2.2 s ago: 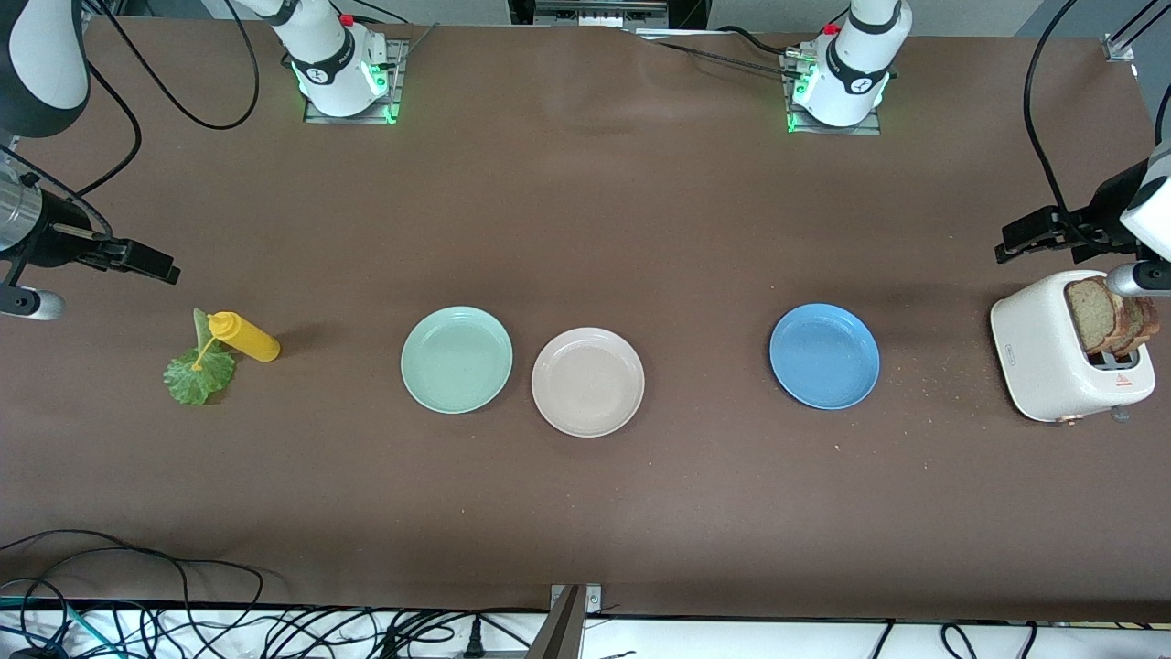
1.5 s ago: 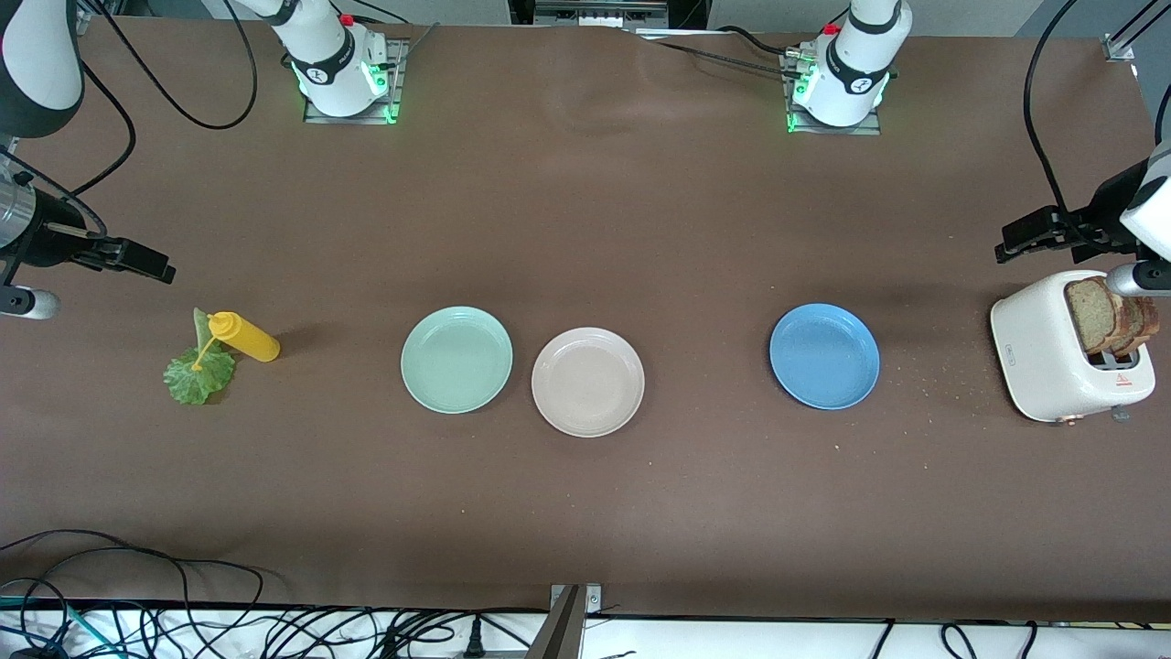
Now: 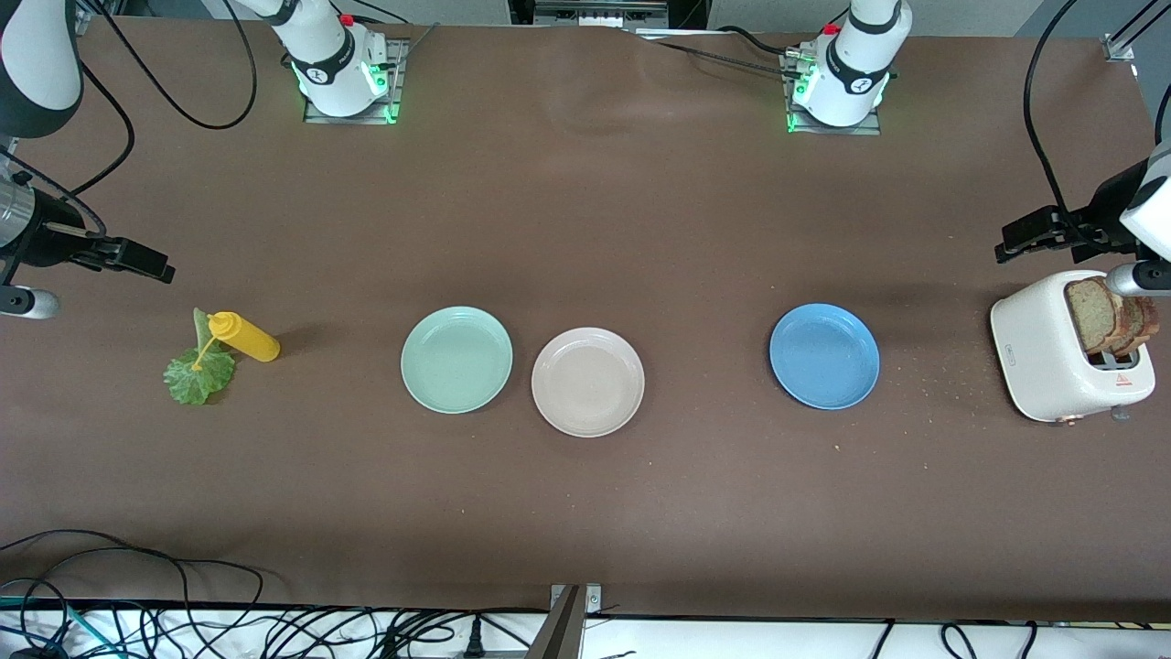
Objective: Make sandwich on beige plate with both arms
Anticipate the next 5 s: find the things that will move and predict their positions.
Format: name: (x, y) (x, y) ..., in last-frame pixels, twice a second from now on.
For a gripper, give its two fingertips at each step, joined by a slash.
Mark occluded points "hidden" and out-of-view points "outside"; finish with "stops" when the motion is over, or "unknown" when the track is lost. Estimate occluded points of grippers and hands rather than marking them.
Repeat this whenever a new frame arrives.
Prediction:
robot's left gripper: (999, 254)/(1070, 255) (999, 254)/(1070, 255) (999, 255)/(1069, 255) (1024, 262)/(1095, 258) (1036, 272)/(1108, 265) (1047, 282)/(1121, 273) (1050, 305)/(1118, 303) (1066, 304)/(1133, 303) (1065, 305)/(1130, 304) (1081, 305)/(1110, 304) (1101, 304)/(1107, 304)

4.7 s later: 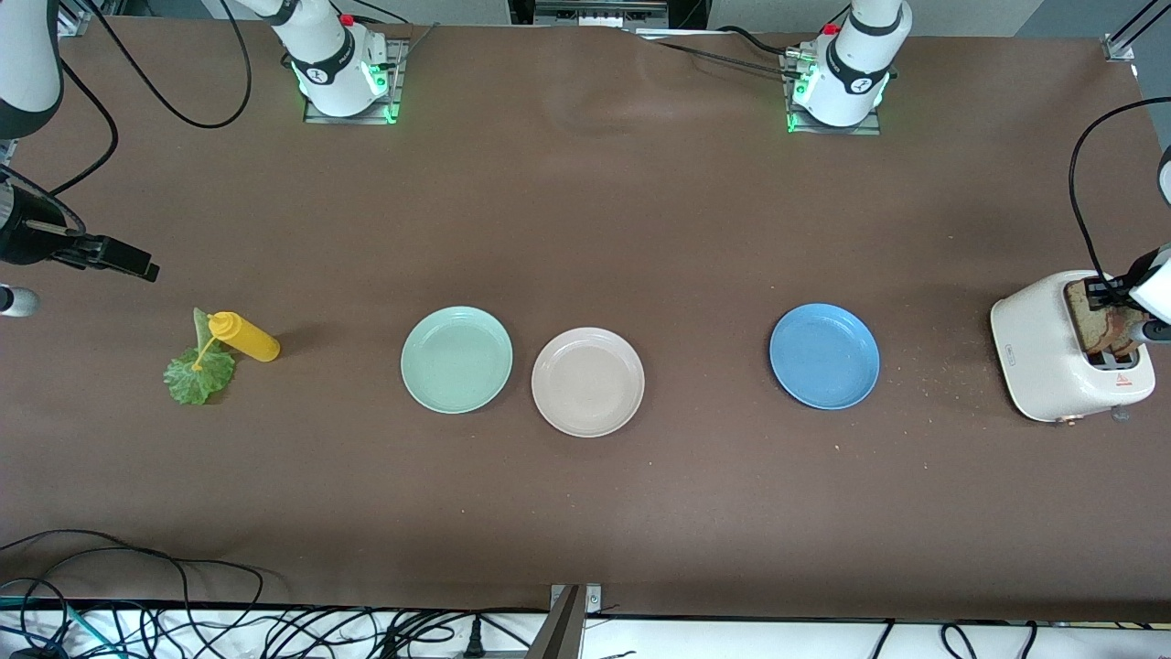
light bread slice: (1087, 318) (1094, 317) (1076, 314) (981, 303) (837, 294) (730, 318) (627, 346) (601, 369) (586, 376) stops
robot's left gripper: (1093, 304)/(1106, 304) (1106, 305)/(1112, 305) (1117, 287)/(1124, 287) (1009, 279)/(1014, 280) (861, 276)/(865, 277) (730, 288)/(732, 289) (631, 328)/(633, 328) (618, 355)/(620, 354) (599, 362)/(601, 361) (595, 364)/(605, 361) (609, 372)/(637, 365)
robot's right gripper: (87, 263)/(151, 274) (87, 263)/(150, 274) (86, 262)/(150, 274) (85, 262)/(148, 274) (84, 262)/(148, 274) (84, 262)/(147, 274) (84, 262)/(147, 274) (83, 262)/(147, 274) (83, 262)/(146, 274) (65, 259)/(128, 272) (30, 263)/(94, 271)

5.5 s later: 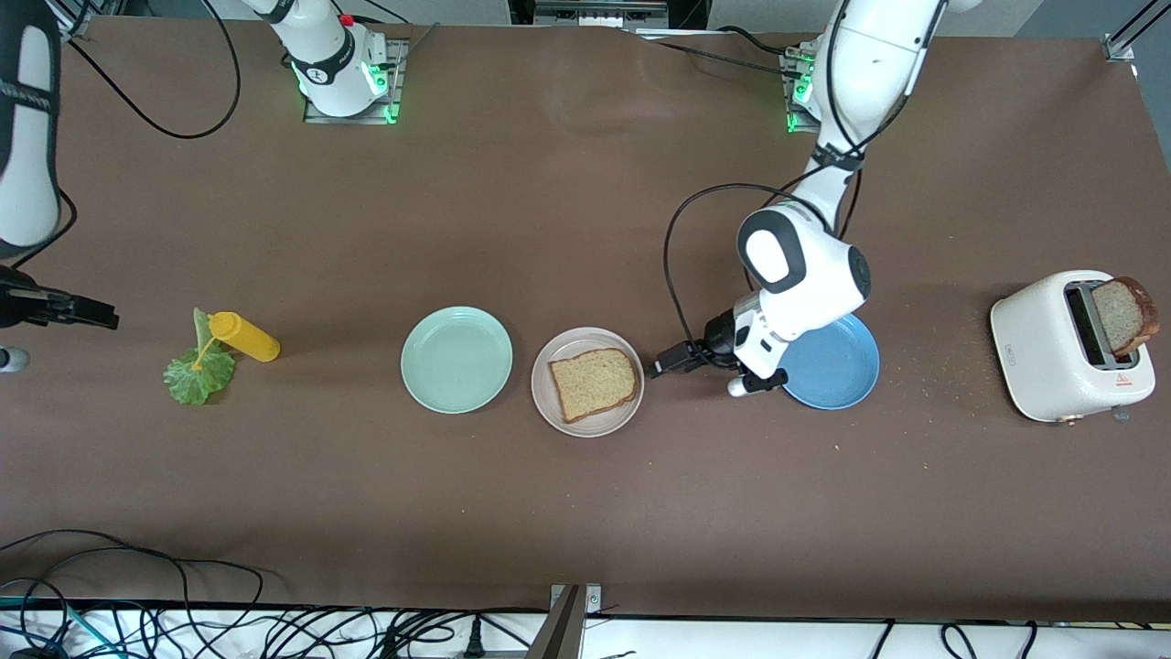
green lettuce leaf: (199, 368) (199, 368) (199, 368) (198, 368) (193, 369) (155, 374) (116, 380) (129, 390) (267, 410) (430, 433) (526, 403)
robot's left gripper: (651, 372)/(683, 367) (740, 352)/(775, 348) (814, 336)/(850, 331) (844, 338)/(877, 331) (867, 339)/(898, 331) (919, 328)/(968, 332) (938, 296)/(996, 310) (988, 237)/(1053, 255) (993, 213)/(1063, 235) (997, 212)/(1069, 234) (1013, 198)/(1088, 220)
robot's right gripper: (48, 319)/(112, 323) (97, 347)/(152, 347) (137, 359)/(186, 358) (166, 357)/(212, 355) (185, 353)/(217, 351) (198, 355)/(202, 355) (126, 361)/(131, 360) (104, 359)/(108, 358) (279, 383)/(283, 380) (423, 406)/(427, 404) (511, 374)/(514, 371)

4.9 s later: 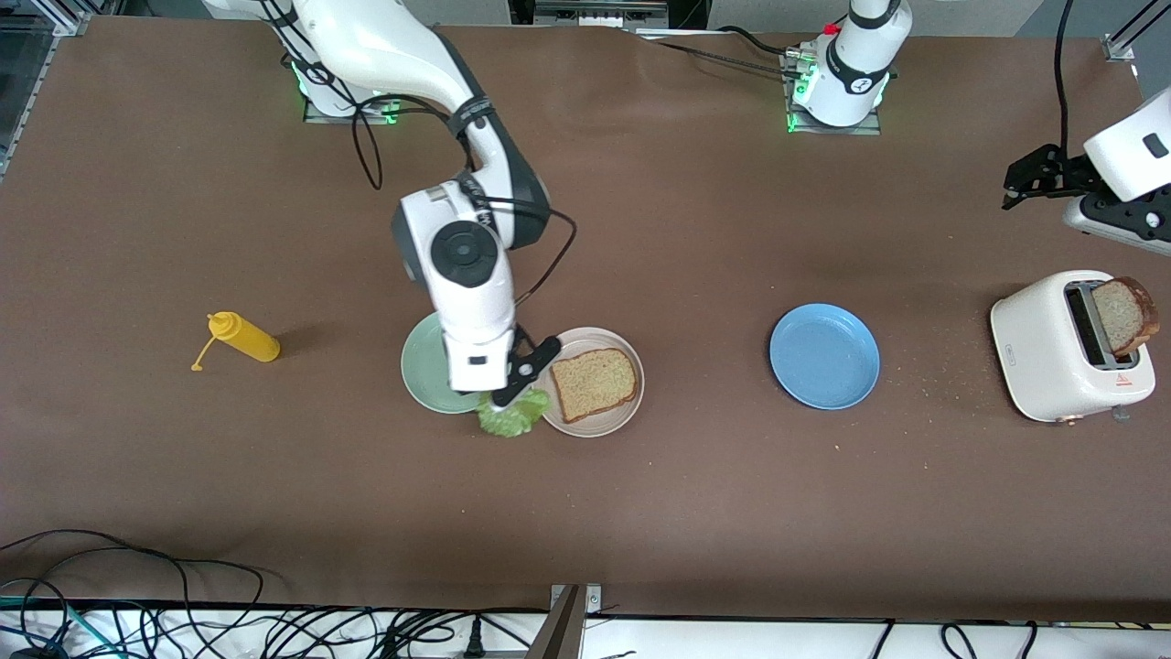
green lettuce leaf: (512, 406) (558, 393) (572, 393) (578, 401) stops
robot's left gripper: (1008, 203)/(1082, 225) (1019, 197)/(1094, 218) (1028, 198)/(1103, 218) (1033, 201)/(1111, 221) stops
robot's right gripper: (487, 383)/(490, 380) (534, 377)/(537, 374) (547, 376)/(549, 373) (564, 395)/(566, 392) (571, 392)/(579, 383) (559, 401)/(585, 369) (518, 398)/(553, 361) (343, 364)/(402, 333) (185, 328)/(254, 315) (134, 327)/(196, 308) (110, 325)/(147, 285)

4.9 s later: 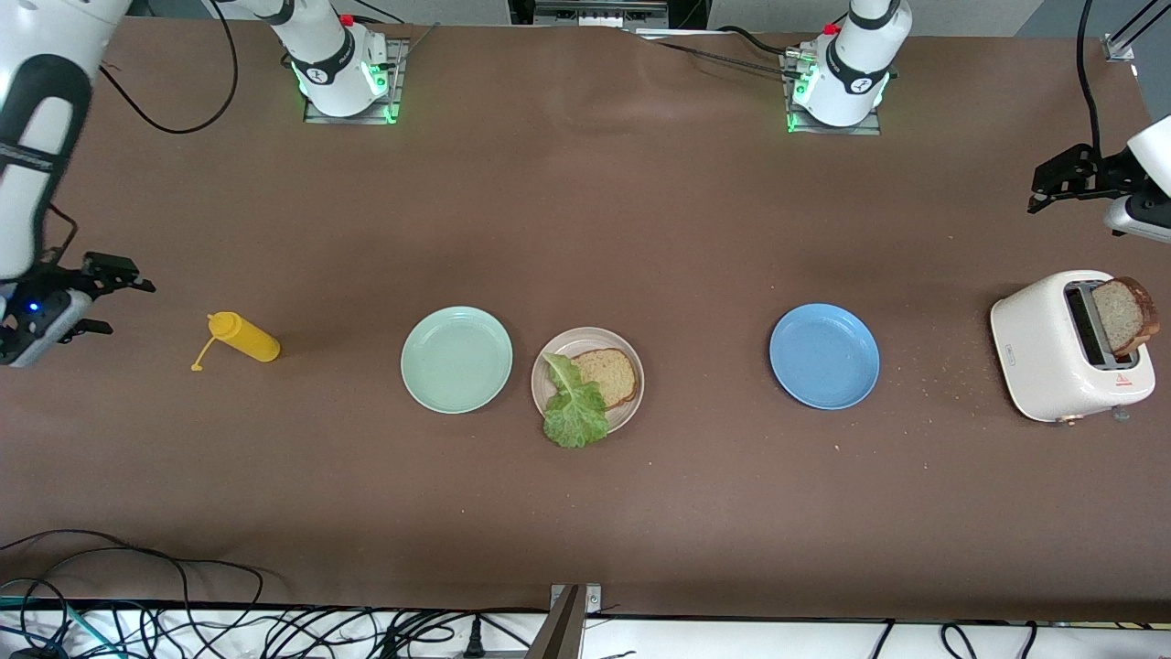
yellow mustard bottle: (245, 337) (245, 337) (245, 337) (245, 337) (255, 354) (270, 374) (327, 388) (389, 371) (452, 354) (480, 346) (469, 351)
robot's right gripper: (112, 326)/(151, 288) (142, 335)/(167, 287) (195, 358)/(212, 310) (227, 368)/(240, 321) (267, 370)/(273, 346) (284, 386)/(287, 370) (333, 398)/(334, 389) (401, 377)/(404, 368) (453, 352)/(456, 345) (463, 356)/(465, 350) (463, 357)/(465, 352)

